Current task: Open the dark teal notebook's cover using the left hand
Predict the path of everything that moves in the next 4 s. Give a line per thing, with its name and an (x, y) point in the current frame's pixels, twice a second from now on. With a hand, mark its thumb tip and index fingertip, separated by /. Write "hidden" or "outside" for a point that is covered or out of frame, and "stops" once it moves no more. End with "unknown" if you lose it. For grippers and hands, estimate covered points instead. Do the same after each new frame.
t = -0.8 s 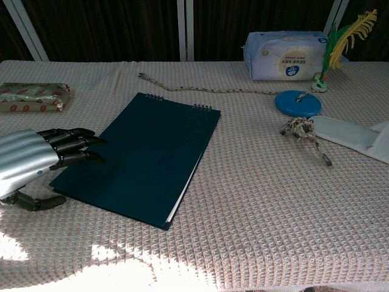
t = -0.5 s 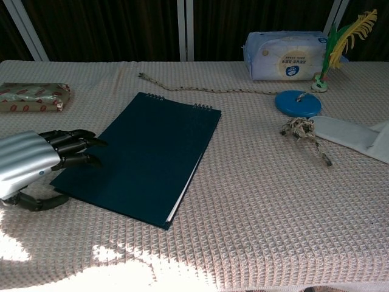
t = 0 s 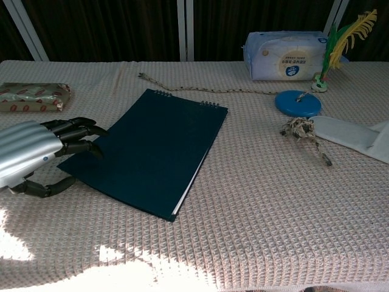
dark teal spiral notebook: (152, 151) (165, 143) (182, 132) (182, 133) (141, 156) (92, 183) (82, 167) (90, 140) (100, 125)
left robot hand: (74, 179)/(102, 158) (93, 167)/(109, 156) (120, 152)/(127, 145) (120, 140)/(122, 136) (53, 147)/(56, 142) outside (32, 35)/(36, 28) outside outside

